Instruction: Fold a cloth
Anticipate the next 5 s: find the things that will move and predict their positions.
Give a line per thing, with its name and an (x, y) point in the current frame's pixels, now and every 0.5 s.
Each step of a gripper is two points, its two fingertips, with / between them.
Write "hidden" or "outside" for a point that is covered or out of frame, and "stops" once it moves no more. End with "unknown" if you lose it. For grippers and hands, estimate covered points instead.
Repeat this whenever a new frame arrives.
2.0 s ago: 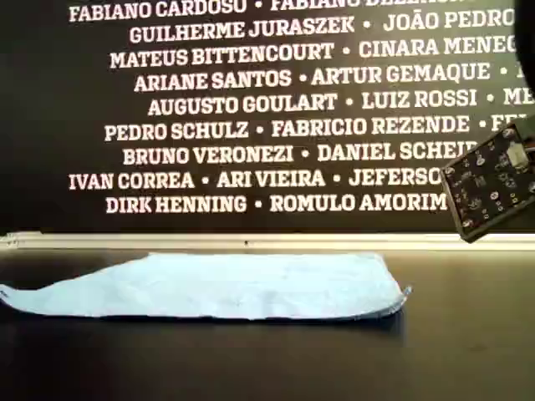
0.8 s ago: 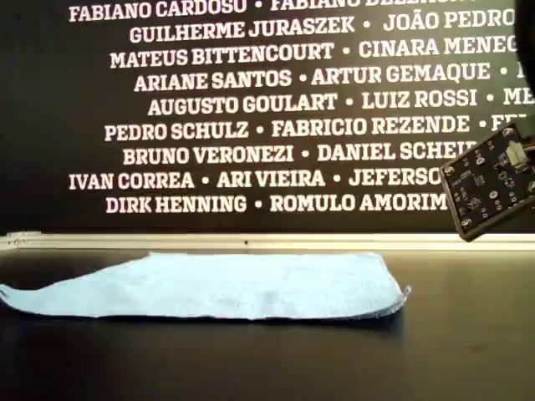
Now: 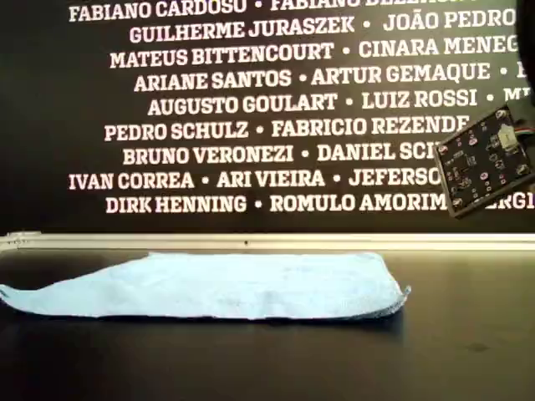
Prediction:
left gripper: outside outside outside outside outside outside outside (0, 309)/(4, 266) (0, 308)/(25, 263) stops
right gripper: outside (515, 240)/(510, 234) (473, 225)/(467, 219) (472, 224)/(466, 216) (474, 220)/(467, 210) (457, 324)/(435, 281) (423, 340)/(403, 298) (401, 327)/(381, 290) (398, 324)/(377, 288) (399, 310)/(378, 263) (398, 321)/(374, 274)

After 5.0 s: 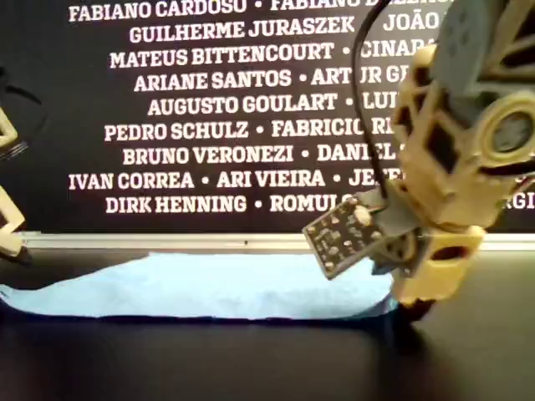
light blue cloth: (227, 288) (225, 288) (224, 289) (224, 292) (220, 280) (229, 271) (242, 263) (255, 255) (261, 252) (261, 255) (255, 267)
left gripper: (0, 307)/(28, 262) (0, 308)/(23, 270) (2, 312)/(4, 302) outside (15, 249)/(22, 241) (54, 244)/(59, 236) (102, 238)/(107, 231) (150, 231)/(154, 226) (140, 233)/(145, 227) (140, 242)/(145, 236) (140, 244)/(149, 206)
right gripper: (399, 322)/(374, 273) (391, 318)/(374, 291) (390, 318)/(385, 309) (406, 315)/(401, 304) (395, 253)/(389, 245) (384, 229)/(378, 222) (374, 218)/(369, 212) (364, 207)/(360, 202) (389, 224)/(385, 218) (388, 226)/(384, 220) (390, 229)/(369, 209)

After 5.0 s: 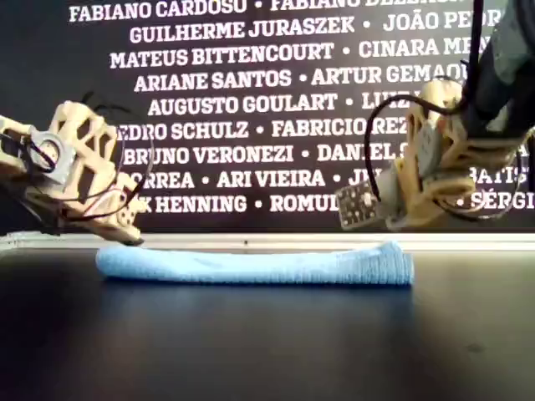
left gripper: (140, 244)/(149, 206) (89, 222)/(105, 182) outside outside outside outside (19, 297)/(43, 256) (68, 287)/(89, 246) (97, 282)/(117, 240) (97, 282)/(117, 240) (104, 281)/(123, 239)
right gripper: (390, 229)/(369, 209) (425, 115)/(401, 88) (453, 123)/(440, 107) (477, 137)/(472, 131) (483, 191)/(478, 184) (471, 261)/(463, 241) (437, 295)/(426, 258) (412, 277)/(403, 244) (395, 268)/(387, 237) (397, 274)/(392, 244) (396, 279)/(387, 246)

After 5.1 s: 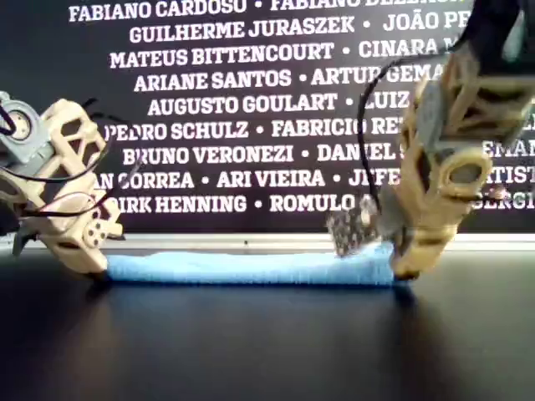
light blue cloth: (252, 267) (252, 267) (252, 268) (252, 269) (242, 263) (232, 273) (225, 295) (224, 300) (224, 301) (225, 297) (229, 298)
left gripper: (106, 281)/(125, 239) (106, 281)/(125, 239) (106, 281)/(114, 262) (105, 279)/(109, 269) (82, 253)/(86, 244) (45, 263)/(48, 252) (7, 307)/(10, 293) (0, 317)/(1, 301) (0, 317)/(0, 302) outside outside
right gripper: (395, 280)/(385, 246) (393, 281)/(381, 248) (392, 281)/(386, 264) (390, 278)/(387, 269) (383, 257)/(380, 249) (390, 269)/(386, 258) (406, 309)/(401, 292) (411, 320)/(404, 301) (412, 324)/(405, 302) (413, 282)/(399, 263) (426, 218)/(410, 192)

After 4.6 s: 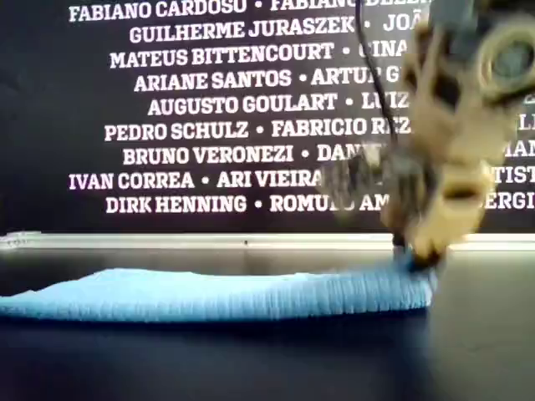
light blue cloth: (226, 296) (231, 299) (234, 301) (234, 301) (234, 301) (234, 301) (234, 301) (230, 300) (226, 301) (223, 295) (196, 284)
right gripper: (414, 271)/(398, 252) (431, 199)/(415, 170) (445, 159)/(431, 126) (455, 203)/(444, 184) (463, 236)/(455, 227) (465, 288)/(446, 253) (454, 324)/(428, 274) (431, 328)/(406, 281) (420, 327)/(411, 308) (402, 278)/(397, 268) (278, 235)/(271, 229)

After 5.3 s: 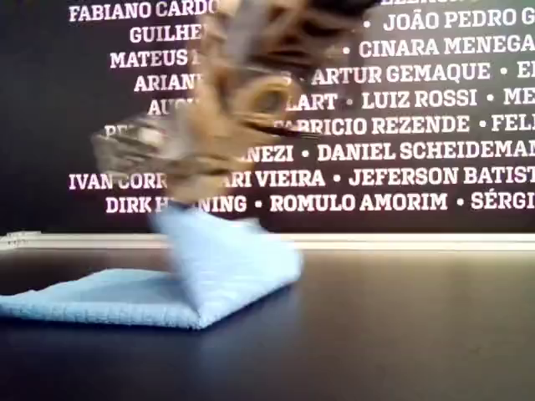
light blue cloth: (174, 276) (141, 285) (125, 289) stops
right gripper: (171, 212)/(164, 207) (122, 239)/(116, 231) (101, 226)/(89, 207) (203, 165)/(195, 145) (408, 97)/(405, 89) outside (514, 151)/(506, 141) (519, 197)/(512, 187) (524, 244)/(517, 233) (528, 287)/(522, 276) outside

